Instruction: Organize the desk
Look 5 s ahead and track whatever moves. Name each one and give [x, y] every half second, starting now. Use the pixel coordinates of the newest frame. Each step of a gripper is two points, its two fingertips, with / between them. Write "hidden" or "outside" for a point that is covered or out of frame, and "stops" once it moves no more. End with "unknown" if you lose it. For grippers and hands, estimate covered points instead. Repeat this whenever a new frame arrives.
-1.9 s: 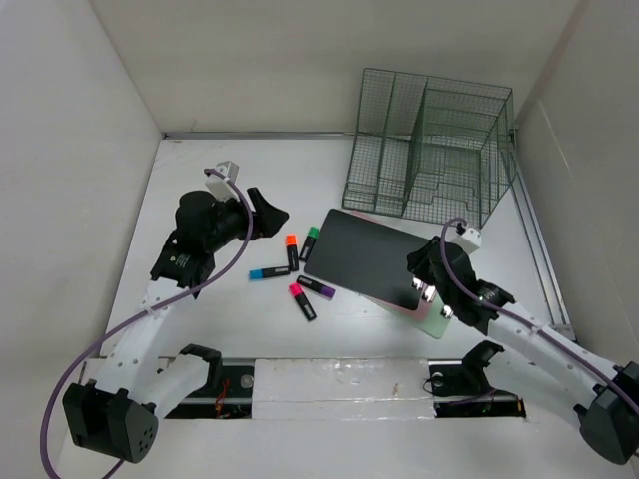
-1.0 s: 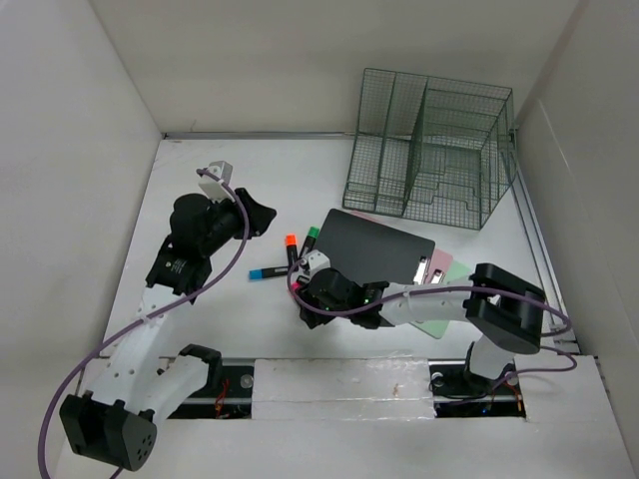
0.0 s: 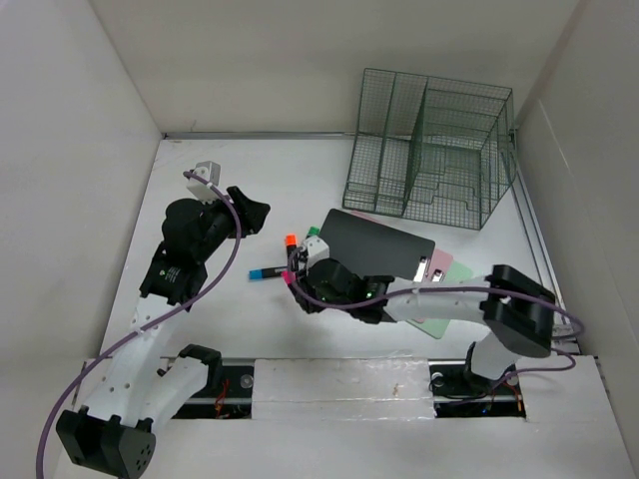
pink highlighter: [298, 291] [334, 205] [364, 186] [379, 177] hidden hidden hidden hidden hidden [390, 198] [390, 198]
robot's right gripper: [297, 295]/[304, 291] [335, 214]/[342, 213] [357, 194]/[364, 195] [372, 184]/[379, 186] [394, 180]/[401, 182] [394, 182]/[401, 184] [393, 177]/[401, 180] [391, 182]/[398, 184] [376, 191]/[376, 191] [311, 228]/[322, 227] [312, 229]/[323, 228]

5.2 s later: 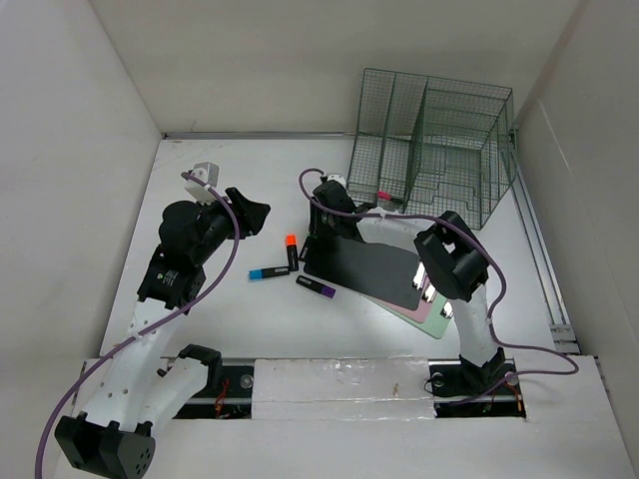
green highlighter: [310, 244] [307, 244] [304, 245] [305, 241] [324, 219] [349, 196] hidden hidden hidden hidden hidden
robot's right gripper: [311, 228]/[322, 228] [300, 229]/[315, 228] [301, 228]/[305, 228] [302, 228]/[304, 228] [316, 204]/[318, 204] [381, 162]/[383, 163] [409, 152]/[412, 153] [407, 154]/[409, 155] [397, 157]/[400, 158] stops

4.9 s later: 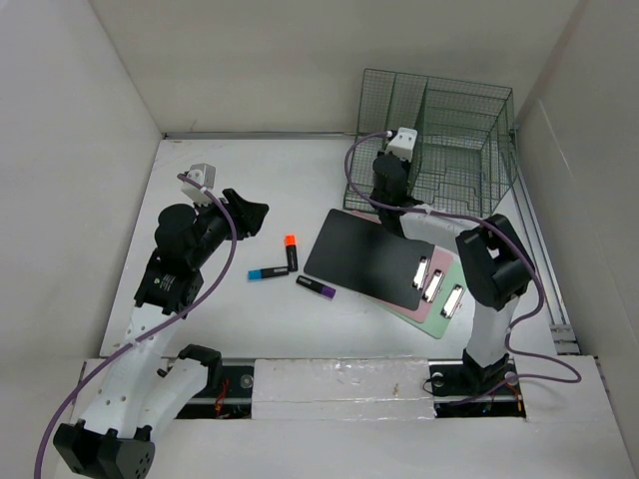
robot's left gripper: [251, 205]/[266, 205] [251, 205]/[266, 205] [251, 205]/[266, 205] [252, 205]/[267, 205] [252, 205]/[267, 205] [244, 205]/[260, 203] [237, 205]/[251, 202] stops
robot's right gripper: [400, 156]/[403, 156] [405, 161]/[408, 162] [401, 168]/[404, 169] [393, 181]/[398, 182] [387, 190]/[388, 190] [321, 245]/[325, 244] [291, 240]/[300, 237] [287, 236]/[297, 234] [283, 237]/[293, 235] [284, 233]/[294, 231] [288, 232]/[295, 230]

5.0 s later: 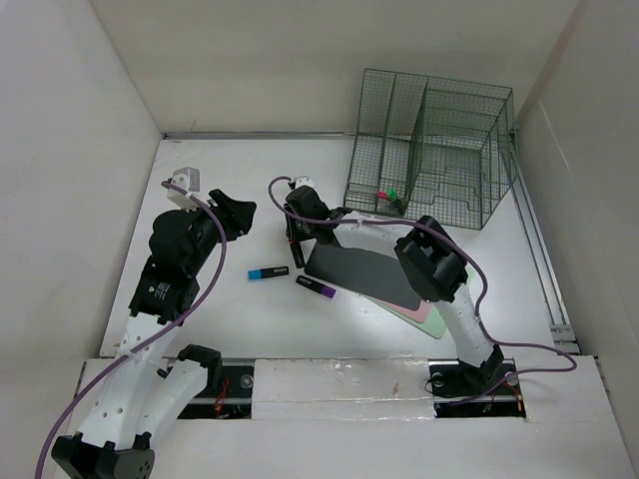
orange highlighter: [296, 250] [345, 188] hidden hidden hidden hidden hidden hidden hidden hidden [392, 192]
robot's right gripper: [289, 231]/[296, 230] [345, 164]/[352, 165] [406, 146]/[413, 148] [408, 150]/[416, 153] [409, 154]/[416, 156] [405, 156]/[412, 158] [398, 166]/[404, 168] [392, 171]/[400, 173] [386, 182]/[396, 184] [363, 203]/[363, 203] [287, 258]/[300, 252]

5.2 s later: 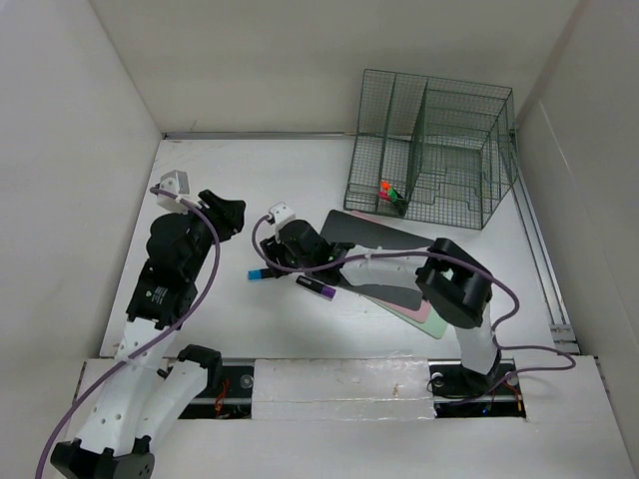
blue highlighter: [269, 272] [269, 272] [269, 274] [271, 276] [273, 277] [275, 277] [274, 275] [273, 274] [287, 249] [332, 188] hidden
robot's left gripper: [227, 206]/[242, 201] [213, 208]/[227, 200] stops
robot's right gripper: [267, 261]/[283, 250] [247, 273]/[258, 257] [245, 290]/[254, 272] [246, 290]/[257, 269] [254, 294]/[266, 269] [260, 290]/[272, 265] [252, 281]/[262, 261] [253, 271]/[258, 262] [264, 259]/[268, 254] [322, 167]/[329, 165] [356, 161]/[364, 162]

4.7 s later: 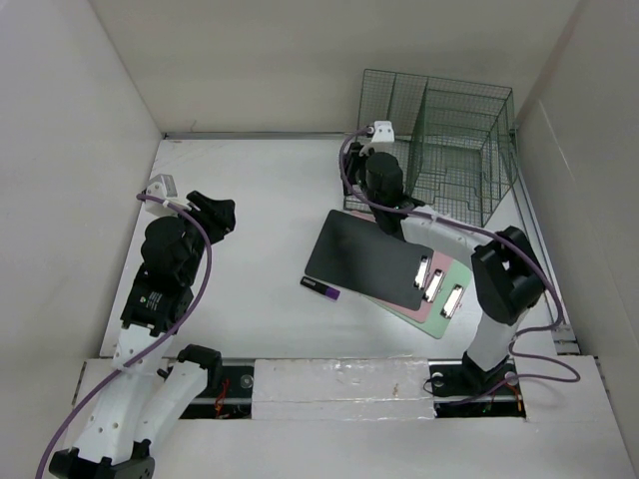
blue highlighter: [349, 177] hidden hidden hidden hidden hidden hidden hidden hidden [406, 175] [406, 178]
robot's right gripper: [341, 155]/[349, 154] [363, 159]/[370, 160] [369, 157]/[376, 158] [362, 157]/[370, 159] [362, 162]/[369, 163] [362, 166]/[369, 166] [369, 166]/[376, 166] [410, 147]/[417, 150] [408, 154]/[415, 156] [406, 159]/[413, 161] [403, 163]/[414, 165]

